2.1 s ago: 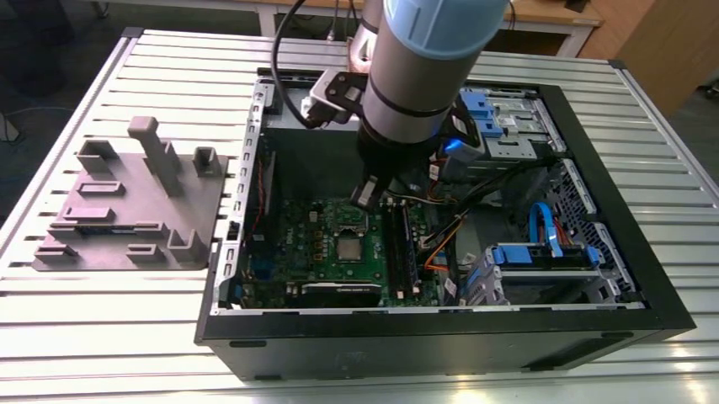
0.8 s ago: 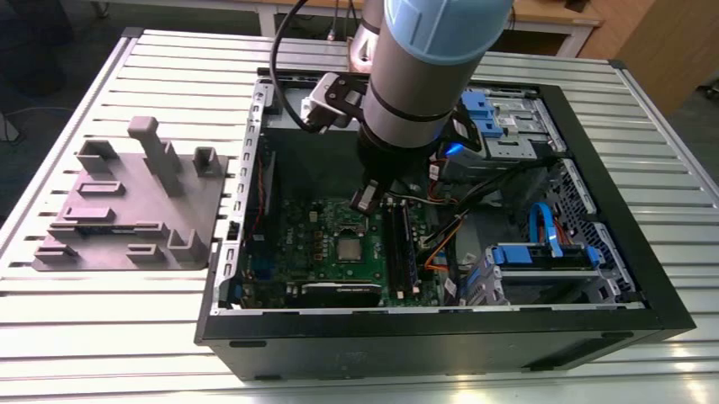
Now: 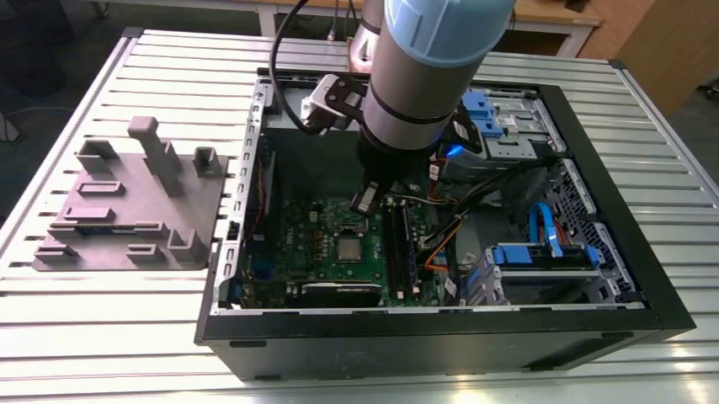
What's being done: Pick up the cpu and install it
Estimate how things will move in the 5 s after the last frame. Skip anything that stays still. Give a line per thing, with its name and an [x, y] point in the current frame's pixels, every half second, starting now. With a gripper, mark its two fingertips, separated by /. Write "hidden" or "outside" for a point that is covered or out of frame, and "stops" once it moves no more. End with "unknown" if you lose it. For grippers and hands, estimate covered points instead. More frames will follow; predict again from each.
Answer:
metal CPU socket load plate: [349, 224] [349, 225] [349, 226] [349, 227] [349, 228] [349, 229] [349, 235] [349, 249] stops
gripper: [374, 204]/[374, 204] [374, 205]/[374, 205] [374, 206]/[374, 207] [374, 208]/[374, 208] [374, 209]/[374, 209] [374, 210]/[374, 210] [374, 210]/[374, 210] [374, 210]/[374, 210] [373, 212]/[373, 212] [369, 217]/[368, 217] [361, 219]/[361, 219]

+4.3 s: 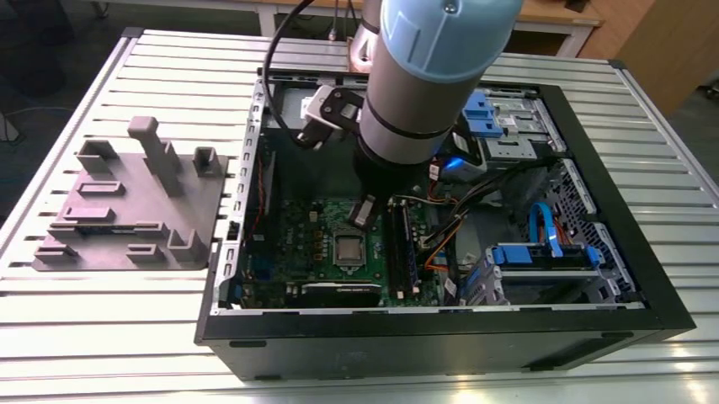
gripper: [371, 215]/[371, 215] [363, 218]/[363, 218] [359, 221]/[359, 221] [357, 222]/[357, 222] [357, 222]/[357, 223] [357, 222]/[357, 223] [358, 222]/[358, 223] [370, 222]/[370, 222] [377, 219]/[377, 220] [378, 212]/[378, 212] [383, 207]/[383, 207]

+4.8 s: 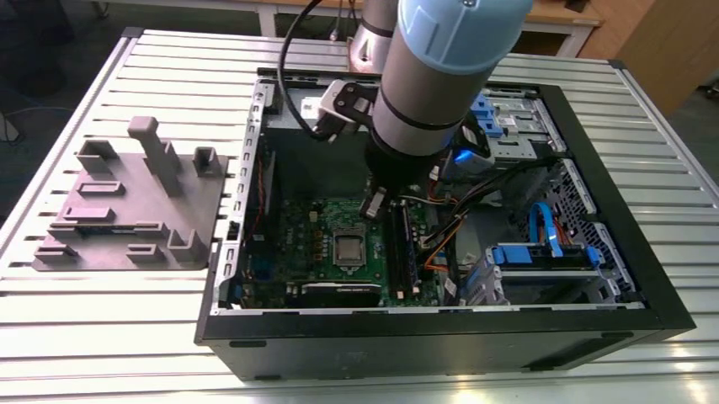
gripper: [380, 208]/[380, 208] [384, 206]/[384, 207] [387, 205]/[387, 205] [390, 200]/[390, 200] [389, 195]/[389, 195] [385, 195]/[385, 195] [382, 193]/[382, 193] [380, 194]/[380, 194] [379, 201]/[379, 201] stops

